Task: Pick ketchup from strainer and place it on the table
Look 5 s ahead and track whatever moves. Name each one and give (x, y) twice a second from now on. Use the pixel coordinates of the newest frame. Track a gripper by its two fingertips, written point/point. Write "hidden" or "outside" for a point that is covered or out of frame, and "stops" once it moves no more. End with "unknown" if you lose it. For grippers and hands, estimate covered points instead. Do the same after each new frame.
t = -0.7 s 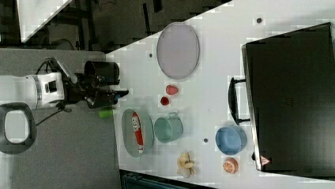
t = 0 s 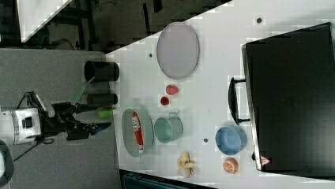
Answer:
red ketchup bottle: (138, 131) (138, 131) (138, 131) (138, 131) (138, 131) (137, 132) (134, 133) (110, 133) (109, 122) (132, 101) (173, 92)
black robot gripper: (111, 124)/(103, 107) (111, 125)/(105, 115) (111, 125)/(107, 123) (119, 125)/(116, 126) (137, 123)/(134, 123) (140, 125)/(137, 124) (138, 127)/(135, 126) (117, 127)/(114, 126) (118, 116)/(115, 115) (142, 96)/(140, 94) (185, 89)/(182, 86)

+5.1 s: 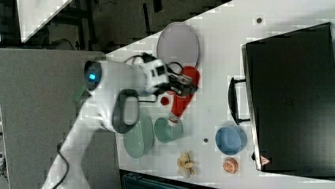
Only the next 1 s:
red ketchup bottle: (185, 91) (189, 102) (194, 113)
black robot gripper: (197, 89)/(194, 85) (198, 98)/(196, 94) (199, 106)/(197, 103)

